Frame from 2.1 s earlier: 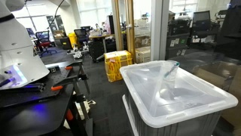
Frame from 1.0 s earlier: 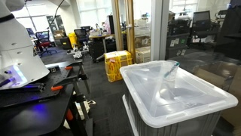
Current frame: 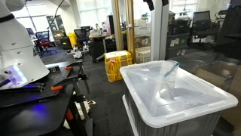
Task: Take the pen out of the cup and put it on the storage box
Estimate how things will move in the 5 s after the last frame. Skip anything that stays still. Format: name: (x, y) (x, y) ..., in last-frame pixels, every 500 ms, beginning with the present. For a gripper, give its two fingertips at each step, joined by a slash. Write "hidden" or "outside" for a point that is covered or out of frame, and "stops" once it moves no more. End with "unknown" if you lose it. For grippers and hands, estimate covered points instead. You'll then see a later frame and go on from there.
gripper: (166, 5)/(153, 10) (174, 16)/(163, 17) (178, 26)/(168, 25) (178, 29)/(168, 27) (180, 29)/(172, 27) (175, 33)/(169, 30) (171, 42)/(167, 37) (172, 45)/(169, 41) (171, 51)/(169, 47) (171, 55)/(170, 51) (172, 58)/(170, 54)

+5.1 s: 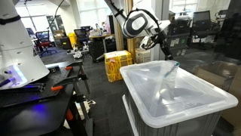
teal marker pen: (172, 70) (172, 70) (172, 70) (172, 70) (172, 70) (172, 70) (172, 69) (172, 67) (173, 63) (172, 56) (170, 49)
gripper: (172, 59)/(171, 55) (172, 62)/(171, 58) (172, 63)/(171, 60) (174, 64)/(172, 61) (173, 66)/(173, 62) (174, 67)/(173, 64) (174, 67)/(174, 66) (174, 66)/(173, 64) (175, 60)/(174, 59) (174, 52)/(174, 51) (172, 44)/(171, 44)

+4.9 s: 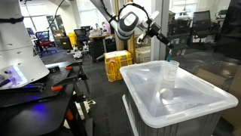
teal marker pen: (171, 51) (169, 44) (167, 38) (165, 39) (162, 42) (160, 44) (157, 49) (154, 50) (151, 51) (149, 56) (150, 69)
gripper: (173, 46)/(172, 46) (171, 39)/(170, 39) (168, 33)/(167, 33) (166, 34)/(165, 34) (164, 40)/(163, 39) (162, 42)/(161, 41) (159, 47)/(158, 46) (157, 51)/(156, 50) (153, 53)/(152, 51) (151, 52)/(150, 50) (152, 54)/(149, 48)

